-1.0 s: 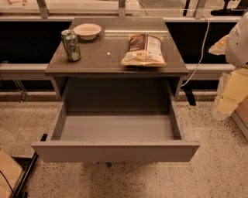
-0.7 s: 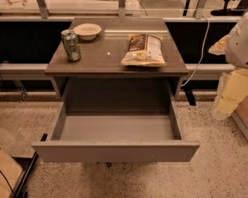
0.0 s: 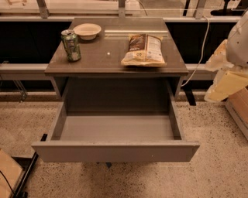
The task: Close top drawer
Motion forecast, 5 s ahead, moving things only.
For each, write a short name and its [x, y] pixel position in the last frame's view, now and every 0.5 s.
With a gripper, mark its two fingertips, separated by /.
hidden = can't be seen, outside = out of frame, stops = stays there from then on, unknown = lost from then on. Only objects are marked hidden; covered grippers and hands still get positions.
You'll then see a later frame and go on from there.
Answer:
gray top drawer: [117, 122] [117, 122] [117, 122] [117, 122] [117, 122] [117, 122] [117, 122] [117, 120] [117, 119] [117, 106] [117, 102]
robot gripper with yellow fingers: [206, 68]/[207, 99] [199, 90]/[201, 110] [192, 112]/[195, 121] [184, 123]/[186, 131] [177, 134]/[178, 141] [170, 145]/[171, 150] [164, 154]/[166, 159] [164, 153]/[166, 159] [163, 153]/[165, 158] [160, 145]/[162, 150] [154, 136]/[156, 140]

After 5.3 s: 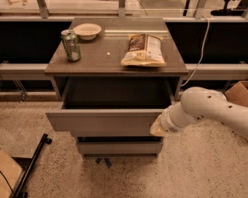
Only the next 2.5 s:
gray top drawer: [117, 99] [117, 96] [117, 93] [117, 91] [117, 85] [117, 84]
robot gripper with yellow fingers: [151, 130]/[152, 133] [150, 126]/[151, 129] [148, 122]/[149, 125] [146, 116]/[146, 119] [145, 109]/[146, 112] [144, 110]/[145, 112]

